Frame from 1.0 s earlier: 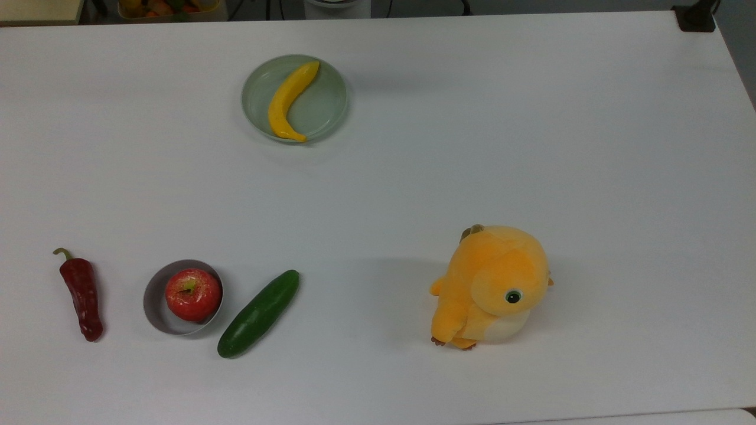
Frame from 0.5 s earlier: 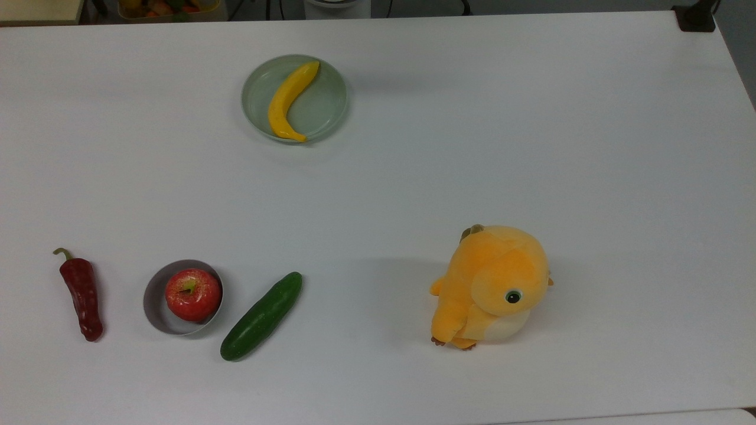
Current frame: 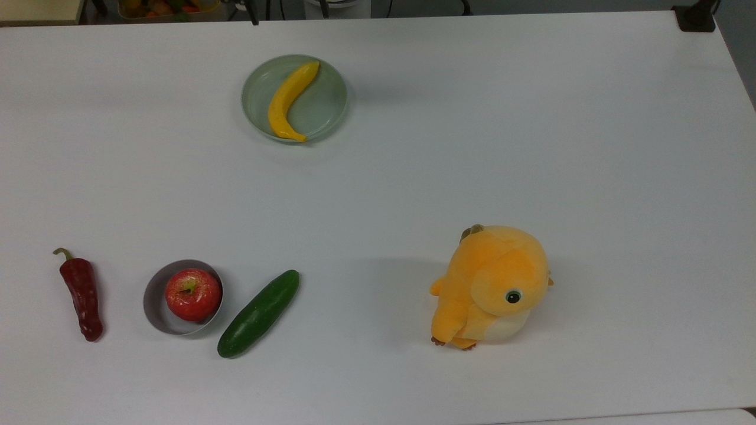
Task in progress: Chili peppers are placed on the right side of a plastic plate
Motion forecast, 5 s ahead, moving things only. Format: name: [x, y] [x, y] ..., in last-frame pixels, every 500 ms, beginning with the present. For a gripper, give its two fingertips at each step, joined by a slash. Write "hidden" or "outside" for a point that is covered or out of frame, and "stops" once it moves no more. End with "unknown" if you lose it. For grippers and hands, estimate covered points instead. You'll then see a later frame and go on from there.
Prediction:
red chili pepper: [81, 295] [81, 295] [81, 295] [81, 295] [81, 295] [81, 295] [82, 295] [81, 295] [77, 296] [55, 274] [46, 224]
gripper: [259, 22]/[323, 16] [222, 80]/[286, 75] [103, 150]/[176, 151] [54, 228]/[120, 237] [54, 263]/[114, 272] [50, 275]/[108, 285] [49, 277]/[101, 287] [60, 282]/[105, 290] [71, 288]/[97, 292] [48, 268]/[77, 274] [42, 214]/[73, 219]

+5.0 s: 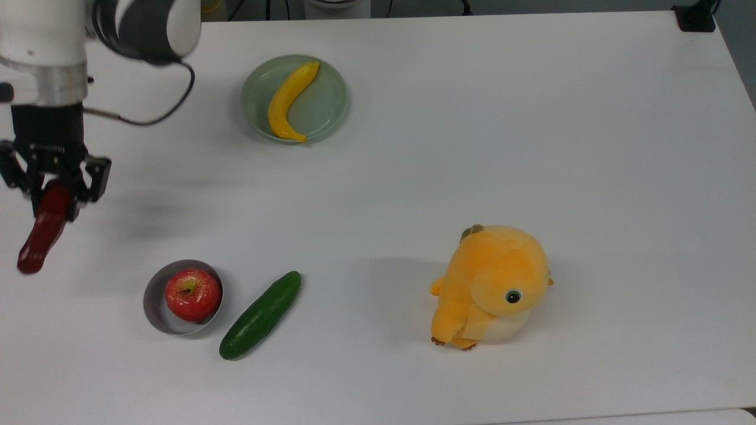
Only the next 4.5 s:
red chili pepper: [46, 224] [102, 159] [167, 105] [199, 85] [211, 94] stops
gripper: [42, 214]/[72, 219] [101, 127]/[130, 128] [164, 88]/[189, 87] [190, 69]/[212, 65] [202, 90]/[223, 86] [202, 92]/[222, 87] [187, 89]/[232, 76] [153, 55]/[209, 49] [191, 1]/[258, 0] outside

